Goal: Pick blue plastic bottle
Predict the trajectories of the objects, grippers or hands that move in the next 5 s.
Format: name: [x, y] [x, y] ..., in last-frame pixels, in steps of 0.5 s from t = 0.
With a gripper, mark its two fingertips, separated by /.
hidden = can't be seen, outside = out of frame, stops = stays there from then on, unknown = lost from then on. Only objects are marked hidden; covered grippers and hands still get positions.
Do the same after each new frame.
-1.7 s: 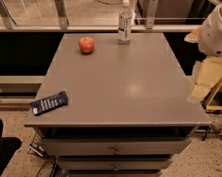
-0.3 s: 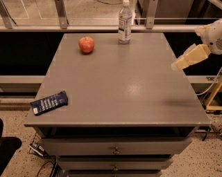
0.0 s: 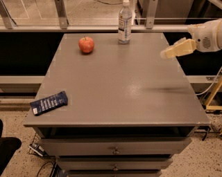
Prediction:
clear plastic bottle with blue and white label: [125, 23] [125, 23] [125, 23] [125, 23] [125, 23] [125, 23] [125, 23] [125, 23] [125, 23] [121, 24] [119, 24]
robot gripper: [162, 55]/[165, 51] [155, 41]/[160, 37] [150, 34]/[155, 31] [144, 29]/[149, 26] [134, 21]/[138, 19] [127, 20]/[131, 17] [118, 20]/[123, 16] [112, 20]/[117, 16] [109, 20]/[116, 15] [111, 19]/[115, 15] [111, 19]/[114, 16]

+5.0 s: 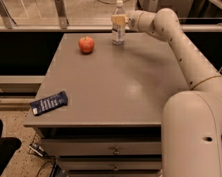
clear plastic bottle with blue and white label: [119, 24] [118, 23] [122, 19] [128, 13] [123, 18] [113, 30] [102, 43] [91, 56] [87, 64] [85, 69] [86, 73]
robot gripper: [111, 19]/[114, 16] [111, 18]/[114, 15] [114, 12]/[118, 10] [120, 3]/[123, 2] [114, 8]/[117, 6] [102, 21]/[107, 15] [90, 37]/[96, 28] [79, 52]/[86, 42] [74, 61]/[81, 50] [73, 67]/[79, 56] [74, 72]/[79, 60]

